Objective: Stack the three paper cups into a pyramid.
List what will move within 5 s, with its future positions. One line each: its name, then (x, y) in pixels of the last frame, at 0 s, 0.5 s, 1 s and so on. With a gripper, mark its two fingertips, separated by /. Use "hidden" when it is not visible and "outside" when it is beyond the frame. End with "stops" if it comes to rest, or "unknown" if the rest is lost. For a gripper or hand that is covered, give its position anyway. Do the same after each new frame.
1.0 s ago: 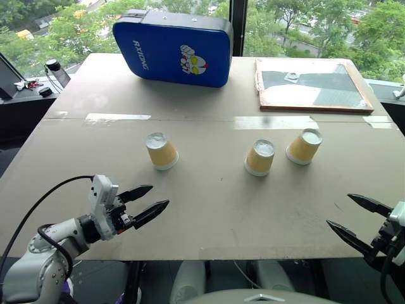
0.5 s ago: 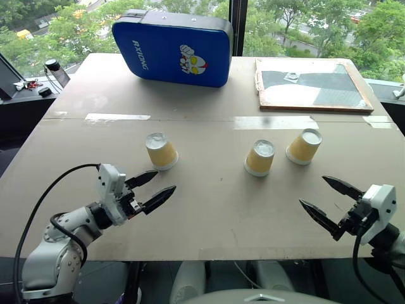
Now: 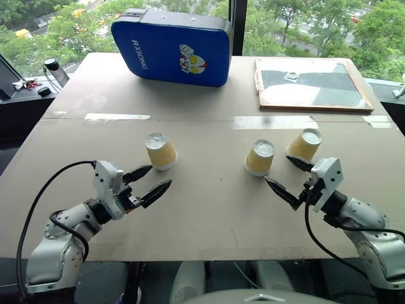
yellow paper cup: (259, 158) (254, 155) (244, 151) (240, 153) (240, 153) (240, 153) (244, 153) stops
yellow paper cup: (161, 151) (161, 151) (161, 151) (161, 151) (161, 151) (162, 152) (194, 143) (209, 149) (218, 154) stops
left gripper: (153, 166)/(172, 180) (157, 175)/(174, 194) (153, 177)/(169, 198) (144, 165)/(160, 185) (132, 148)/(153, 160) (151, 142)/(168, 154) (184, 134)/(197, 143) (201, 139)/(213, 150) (212, 139)/(224, 161) (193, 153)/(202, 174) (190, 164)/(198, 191)
right gripper: (285, 156)/(264, 177) (265, 143)/(244, 157) (254, 143)/(235, 151) (255, 145)/(236, 162) (270, 151)/(252, 182) (288, 170)/(275, 211) (295, 177)/(277, 217) (300, 179)/(278, 216) (304, 177)/(279, 213) (325, 147)/(295, 163) (321, 134)/(296, 140)

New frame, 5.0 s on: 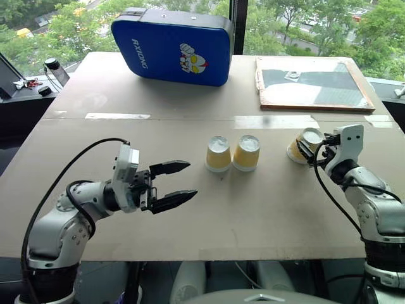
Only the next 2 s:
yellow paper cup: (304, 146) (302, 143) (244, 126) (237, 132) (230, 132)
left gripper: (190, 164)/(198, 191) (185, 154)/(198, 180) (159, 163)/(170, 185) (151, 167)/(162, 189) (148, 170)/(159, 192)
right gripper: (321, 134)/(296, 140) (316, 132)/(294, 136) (255, 106)/(232, 125) (246, 111)/(223, 133) (239, 111)/(217, 137)

